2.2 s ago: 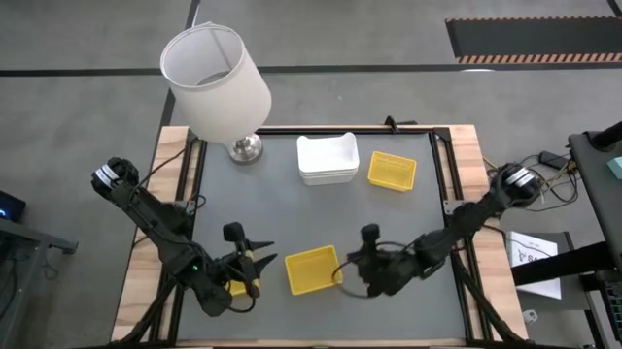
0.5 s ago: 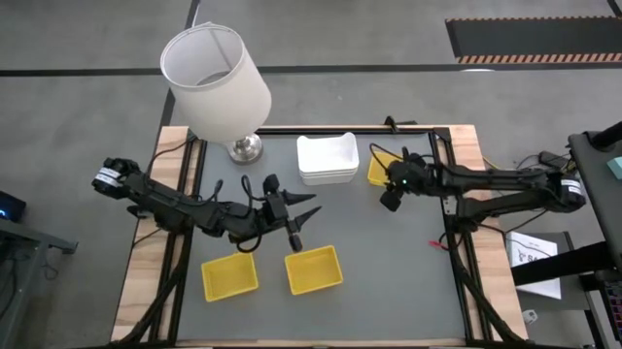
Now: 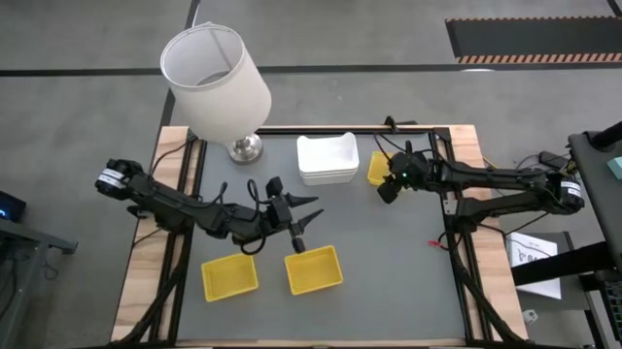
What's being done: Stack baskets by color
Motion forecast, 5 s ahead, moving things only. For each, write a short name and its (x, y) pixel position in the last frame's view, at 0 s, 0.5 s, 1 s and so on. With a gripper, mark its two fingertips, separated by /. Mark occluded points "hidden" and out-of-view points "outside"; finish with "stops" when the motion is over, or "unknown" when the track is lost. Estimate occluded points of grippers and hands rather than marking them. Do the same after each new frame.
yellow plastic basket: (392, 171) (392, 171) (392, 170) (392, 170) (391, 172) (390, 179) (381, 190) (365, 196) stops
robot's left gripper: (318, 197)/(322, 207) (318, 200)/(322, 210) (318, 200)/(322, 209) (318, 199)/(322, 209) (318, 200)/(322, 210) (318, 200)/(322, 210) (322, 207)/(324, 217) (342, 215)/(343, 225) (351, 211)/(352, 220) (354, 208)/(354, 216) (355, 201)/(355, 210)
robot's right gripper: (383, 177)/(389, 171) (377, 196)/(381, 190) (375, 190)/(379, 184) (382, 186)/(386, 180) (383, 189)/(386, 184) (384, 188)/(384, 188) (377, 203)/(377, 203) (362, 212)/(362, 212) stops

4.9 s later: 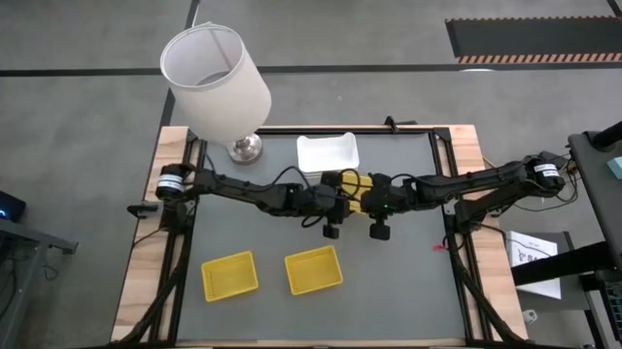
yellow plastic basket: (362, 194) (362, 195) (360, 195) (361, 195) (358, 214) (308, 243) (264, 264) (231, 272) stops
robot's left gripper: (355, 201)/(354, 209) (355, 203)/(354, 209) (354, 207)/(354, 207) (354, 211)/(354, 211) (346, 229)/(346, 229) (297, 270)/(297, 270) (257, 282)/(257, 282) (219, 291)/(219, 291) (219, 288)/(219, 290) (219, 286)/(221, 296) (244, 272)/(245, 279)
robot's right gripper: (361, 211)/(361, 211) (361, 211)/(361, 211) (357, 212)/(357, 211) (359, 212)/(360, 202) (375, 223)/(373, 211) (378, 226)/(376, 214) (375, 227)/(373, 216) (374, 229)/(371, 217) stops

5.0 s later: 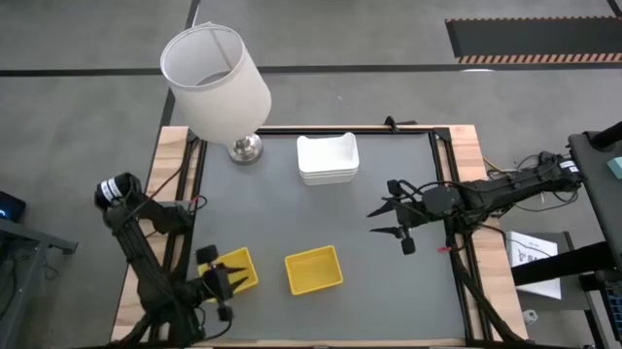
robot's left gripper: (244, 272)/(245, 279) (283, 278)/(283, 278) (260, 227)/(260, 227) (247, 225)/(247, 225) (246, 216)/(246, 216) (248, 217)/(248, 217) stops
robot's right gripper: (370, 230)/(367, 218) (366, 225)/(364, 213) (382, 217)/(381, 212) (395, 207)/(395, 207) (390, 212)/(390, 212) stops

